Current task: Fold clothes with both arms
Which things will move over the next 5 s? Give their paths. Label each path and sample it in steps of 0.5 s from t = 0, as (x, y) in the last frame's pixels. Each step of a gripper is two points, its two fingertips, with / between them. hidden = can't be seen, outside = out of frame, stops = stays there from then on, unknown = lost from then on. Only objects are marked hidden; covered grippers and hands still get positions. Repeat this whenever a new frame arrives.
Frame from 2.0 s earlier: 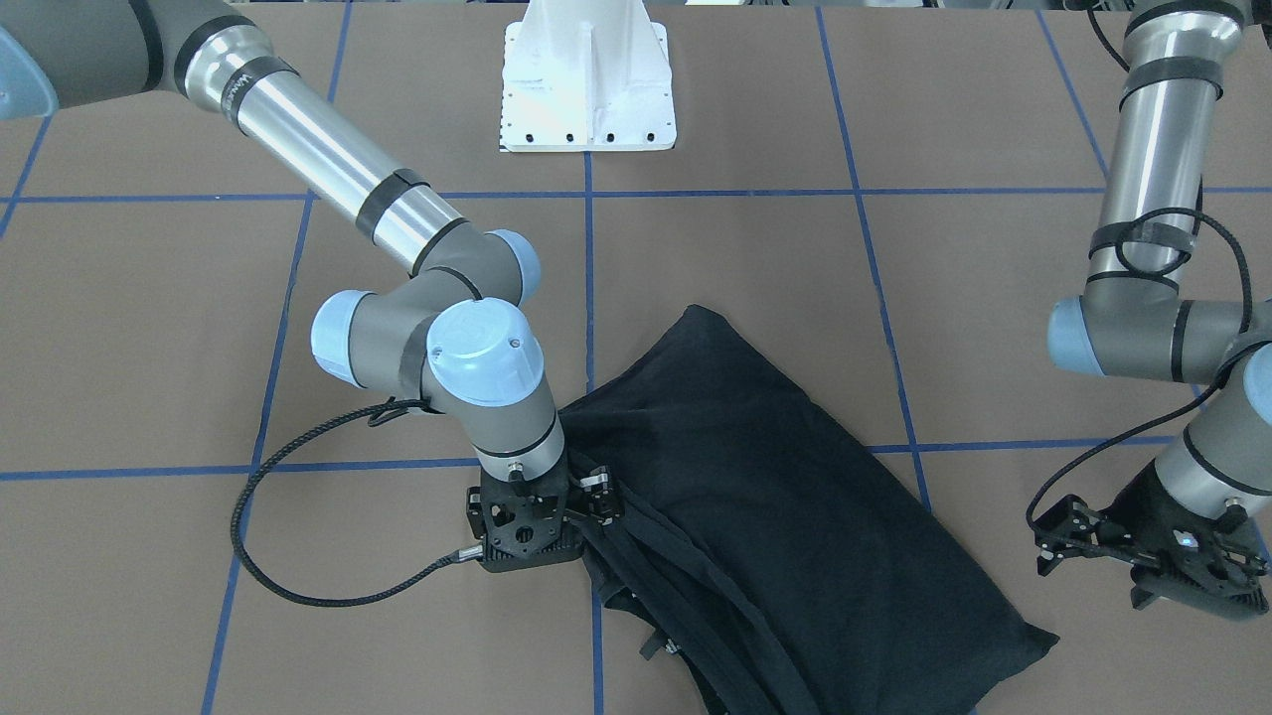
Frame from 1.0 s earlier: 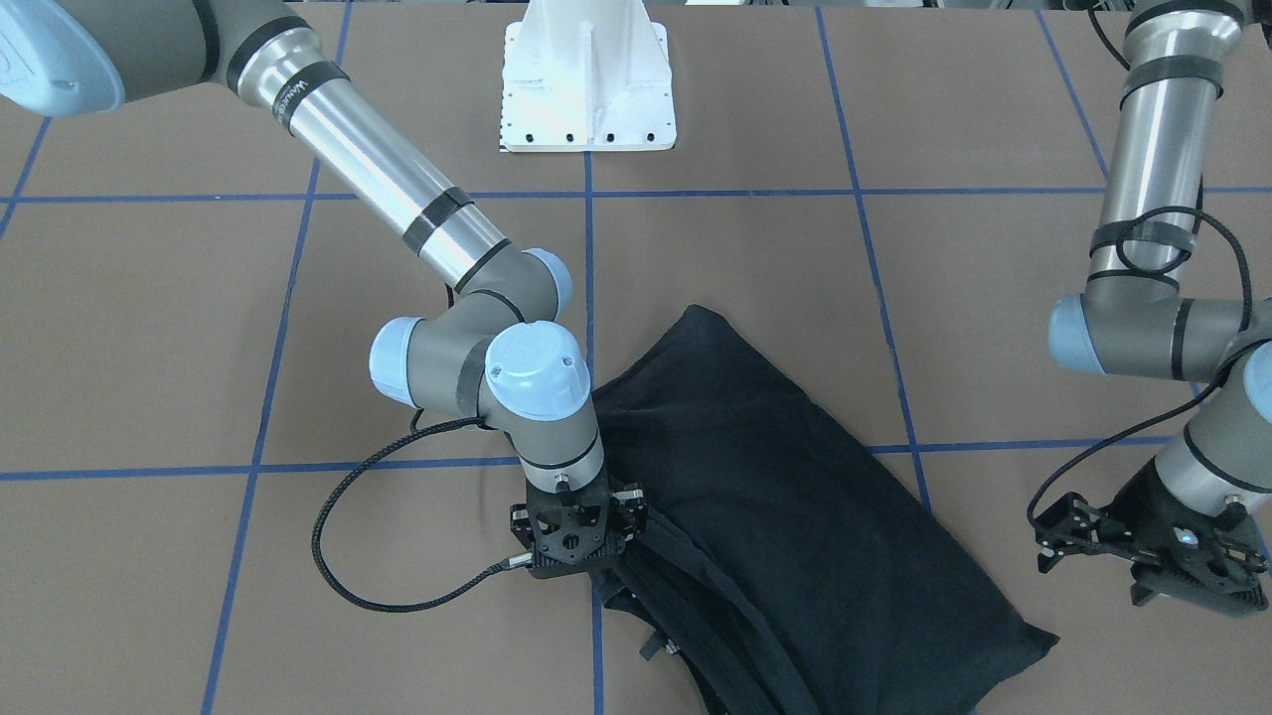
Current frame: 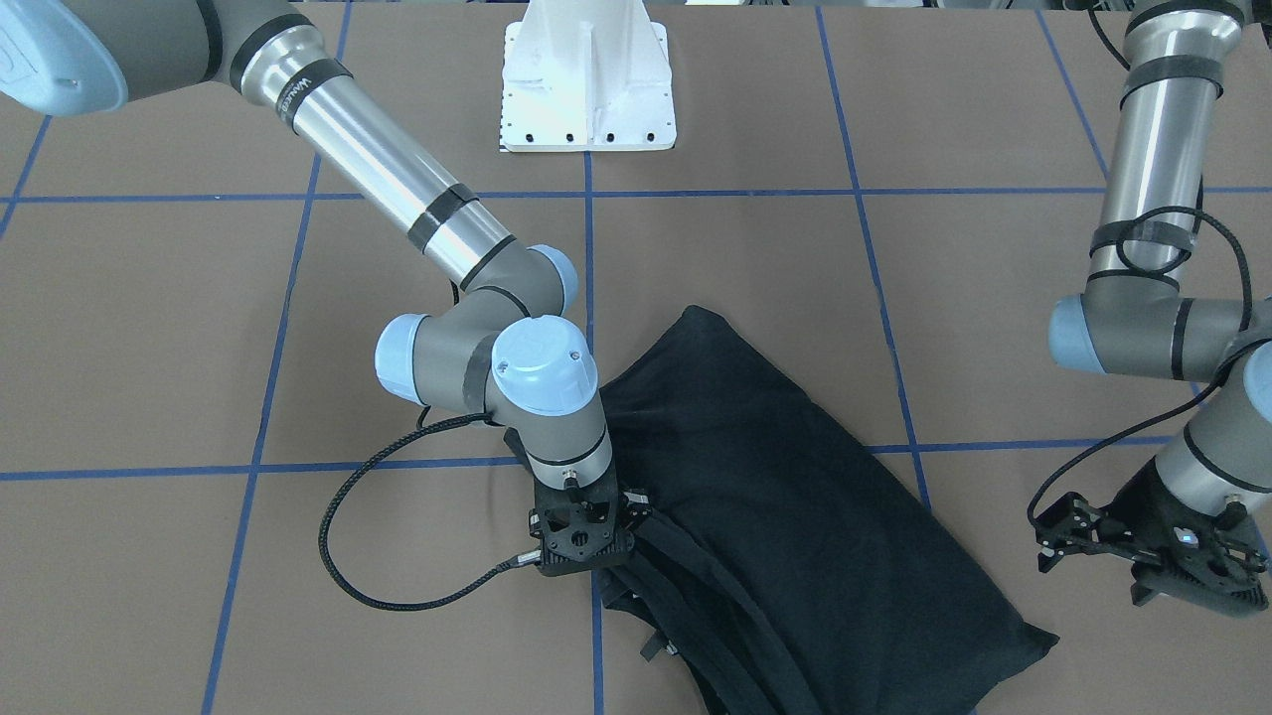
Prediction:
black garment: (789, 554) (764, 523) (739, 493) (719, 470) (703, 455) (687, 440) (680, 433) stops
robot's right gripper: (605, 552)/(603, 553) (629, 517)/(626, 518) (602, 412)/(600, 412) (562, 322)/(560, 322) (544, 316)/(543, 317) (541, 326)/(510, 332) (599, 302)/(527, 312) (613, 284)/(549, 294) (587, 271)/(541, 283) (579, 278)/(542, 289) (588, 280)/(554, 291)

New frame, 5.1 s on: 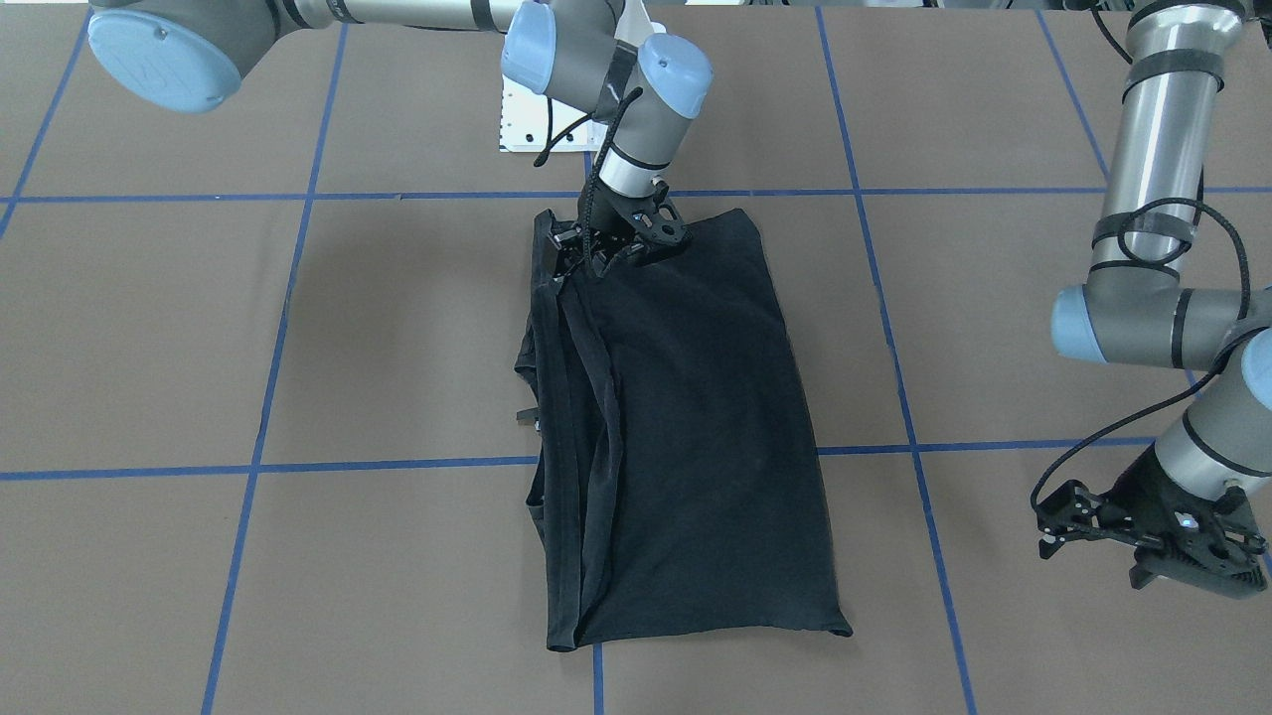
robot's right gripper: (591, 280)/(556, 291) (595, 284)/(563, 294) (586, 290)/(561, 298) (584, 292)/(562, 299) (595, 296)/(572, 302) (626, 345)/(601, 352) (639, 375)/(614, 383) (620, 379)/(604, 384) (606, 380)/(606, 380) (620, 374)/(599, 381) (616, 376)/(591, 384)

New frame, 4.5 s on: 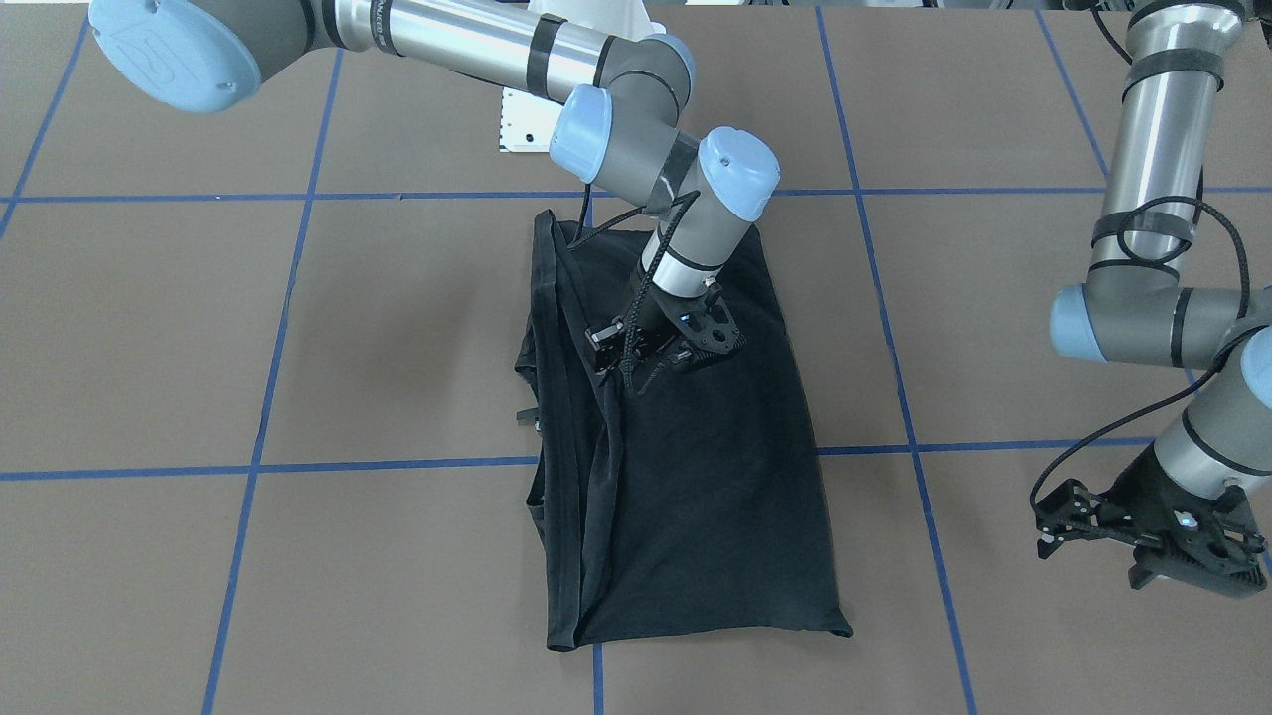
robot's right gripper: (620, 374)/(599, 381) (616, 376)/(591, 384) (599, 382)/(597, 383) (547, 376)/(547, 377) (560, 368)/(527, 378) (591, 349)/(529, 364) (592, 343)/(533, 357) (575, 345)/(517, 359) (559, 342)/(500, 358) (511, 324)/(450, 341) (514, 314)/(452, 333)

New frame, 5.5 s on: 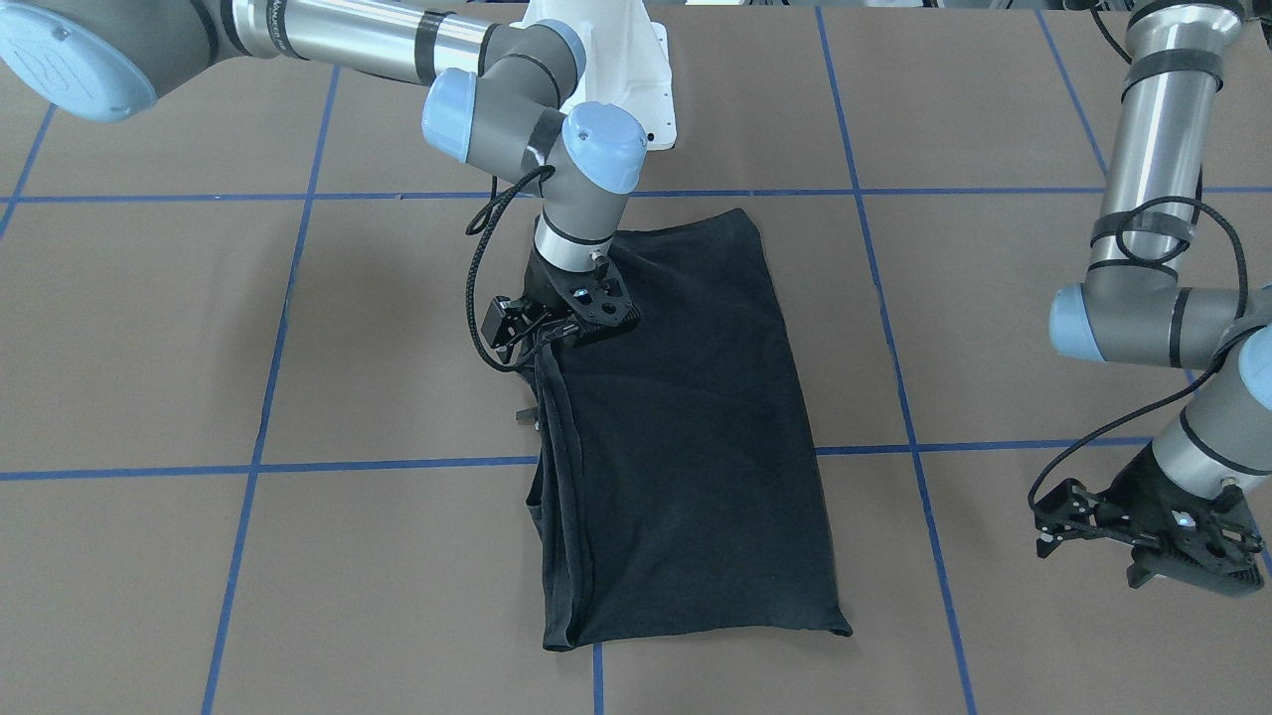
robot's left gripper: (1127, 581)/(1042, 552) (1127, 581)/(1042, 552) (1128, 581)/(1043, 552) (1127, 581)/(1042, 552) (1109, 568)/(1025, 543) (986, 443)/(918, 422) (858, 312)/(800, 296) (789, 256)/(737, 248) (770, 233)/(722, 228) (747, 234)/(728, 233) (738, 234)/(736, 233)
robot's right gripper: (564, 339)/(504, 358) (563, 350)/(502, 368) (527, 355)/(465, 373) (471, 347)/(406, 366) (506, 334)/(437, 351) (540, 316)/(470, 326) (522, 260)/(455, 263) (521, 236)/(461, 240) (523, 230)/(464, 236) (526, 227)/(467, 233) (539, 221)/(481, 225)

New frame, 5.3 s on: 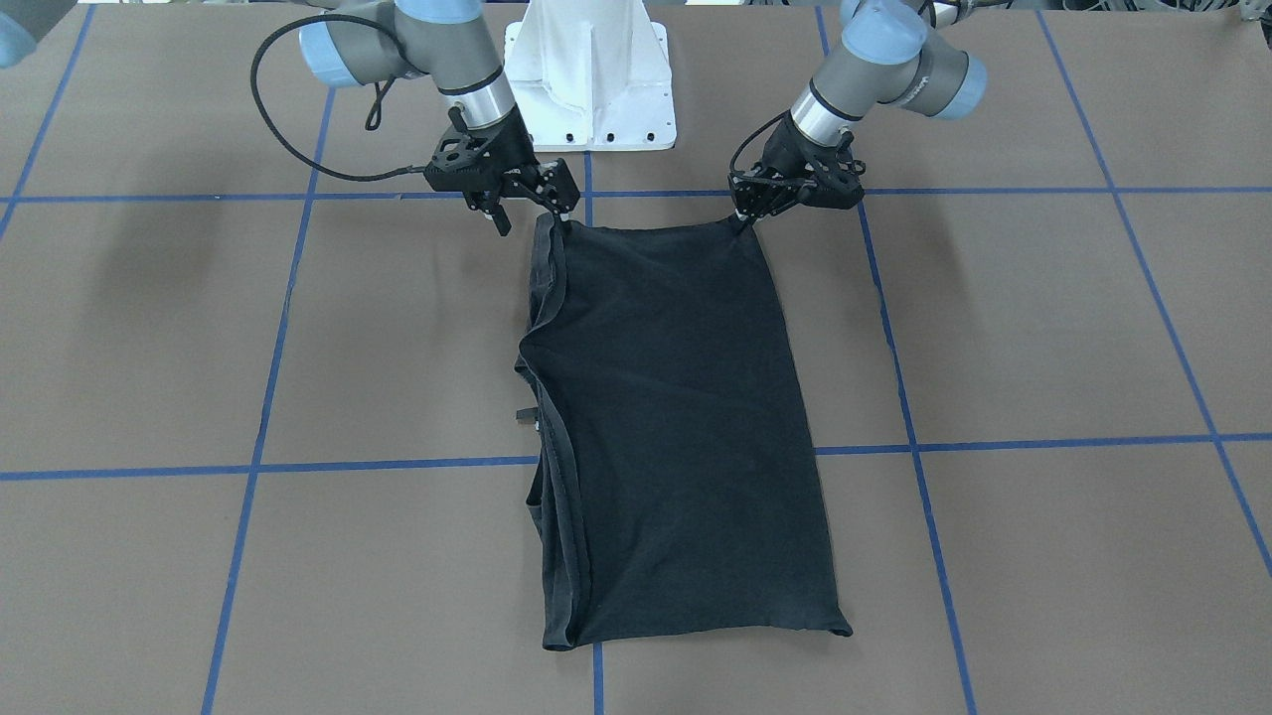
black garment: (680, 433) (680, 433) (680, 433) (680, 433) (680, 433) (680, 433) (680, 433) (671, 400) (661, 367) (652, 334) (653, 352)
robot's left gripper: (736, 233)/(735, 233) (736, 232)/(735, 232) (736, 232)/(735, 232) (736, 231)/(734, 231) (735, 231)/(734, 230) (734, 229)/(733, 228) (735, 228)/(733, 228) (732, 224)/(730, 223) (723, 193)/(722, 193) (726, 128)/(725, 128) (715, 128)/(714, 127)
robot's right gripper: (564, 235)/(508, 234) (580, 257)/(526, 253) (577, 265)/(526, 257) (576, 265)/(525, 257) (573, 270)/(524, 262) (566, 272)/(542, 268) (559, 270)/(553, 269) (565, 267)/(563, 267) (563, 245)/(561, 245) (535, 168)/(533, 168) (536, 159)/(534, 159)

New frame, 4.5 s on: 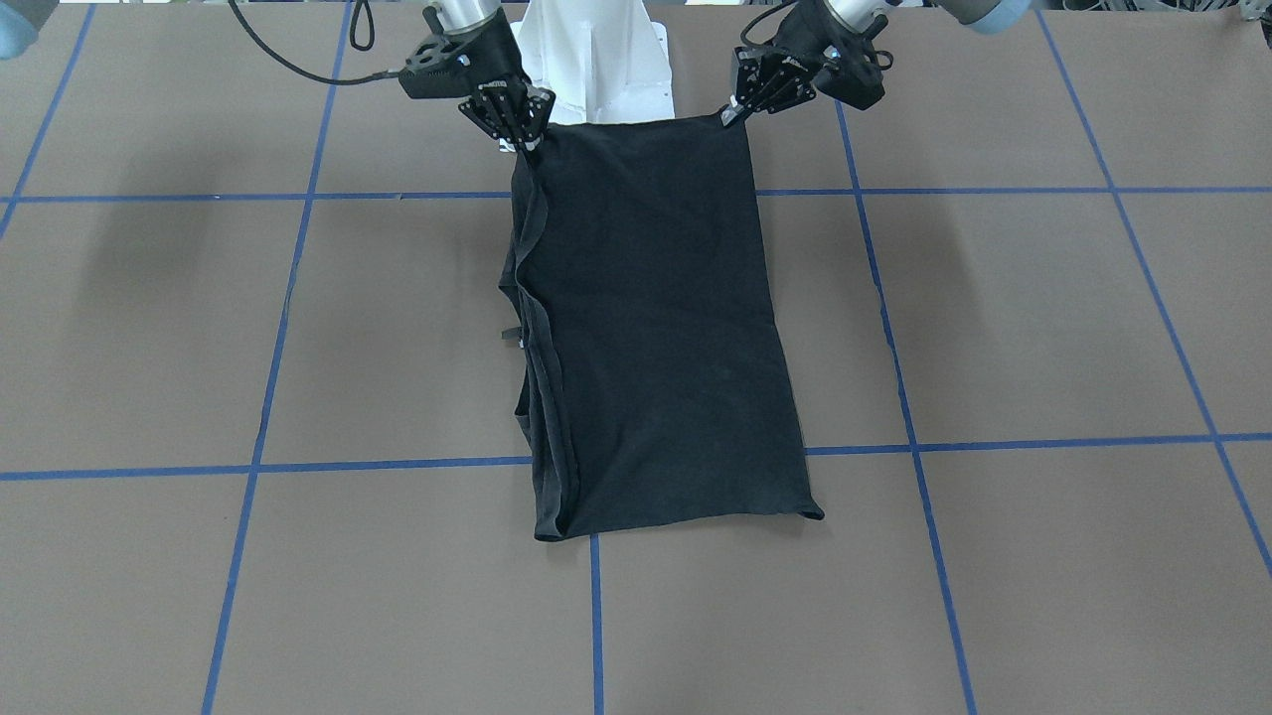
black garment: (652, 334) (653, 352) (653, 371) (654, 389) (661, 409) (658, 418) (654, 425) stops
robot's left gripper: (726, 127)/(725, 126) (715, 129)/(714, 128) (724, 208)/(723, 208) (758, 310)/(757, 310) (783, 395)/(782, 395) (785, 444)/(783, 444) (822, 456)/(774, 455) (897, 442)/(817, 427) (915, 438)/(835, 421) (919, 428)/(840, 410) (924, 421)/(845, 402)
robot's right gripper: (535, 166)/(533, 166) (536, 160)/(534, 160) (564, 255)/(561, 255) (553, 348)/(551, 347) (558, 428)/(555, 427) (555, 467)/(552, 466) (577, 494)/(556, 487) (649, 445)/(571, 427) (689, 374)/(618, 366) (664, 394)/(645, 392) (684, 449)/(684, 449)

